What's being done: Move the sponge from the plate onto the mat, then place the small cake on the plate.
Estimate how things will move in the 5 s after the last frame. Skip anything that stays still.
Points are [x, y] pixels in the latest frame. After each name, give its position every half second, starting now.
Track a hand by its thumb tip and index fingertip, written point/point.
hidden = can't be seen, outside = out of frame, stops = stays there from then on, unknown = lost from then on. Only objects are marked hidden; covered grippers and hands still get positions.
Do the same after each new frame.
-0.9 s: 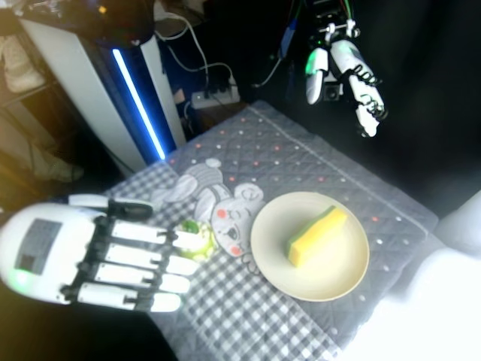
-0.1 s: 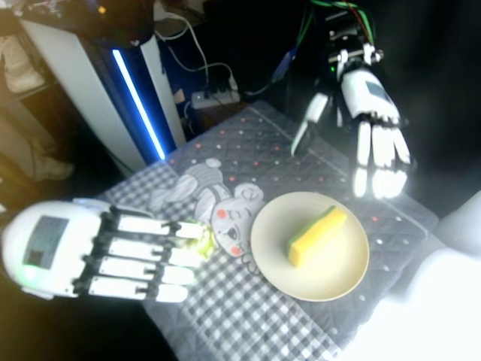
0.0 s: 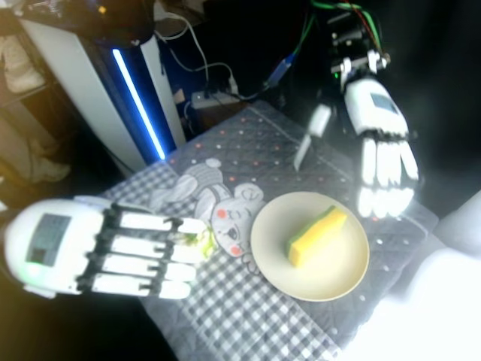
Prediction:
yellow and green sponge: [316, 236] [315, 235] [306, 227] [289, 156] [271, 154] stops
small green cake: [195, 240] [195, 240] [195, 240] [195, 240] [195, 240] [195, 240] hidden hidden hidden hidden [334, 250]
left robot hand: [154, 214]/[207, 227] [160, 216]/[211, 229] [161, 211]/[211, 226] [158, 205]/[210, 218] [160, 209]/[211, 222] [173, 210]/[221, 214] [181, 216]/[224, 218] [187, 222]/[224, 225] [212, 227]/[246, 227] [265, 228]/[300, 223] [319, 229]/[354, 219]
right robot hand: [298, 170]/[365, 216] [303, 208]/[342, 251] [309, 207]/[332, 237] [290, 135]/[299, 158] [274, 138]/[280, 160] [263, 137]/[288, 167] [262, 128]/[307, 159] [264, 118]/[329, 148] [264, 112]/[341, 140] [263, 112]/[337, 140] [262, 111]/[334, 139]

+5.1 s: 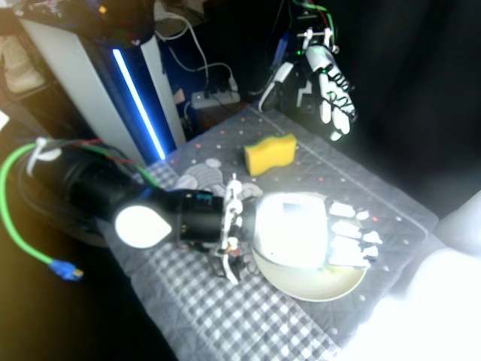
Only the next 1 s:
left robot hand: [329, 229]/[365, 218] [274, 206]/[320, 202] [219, 182]/[274, 187]
right robot hand: [262, 111]/[334, 139] [268, 101]/[350, 123] [275, 91]/[366, 108]

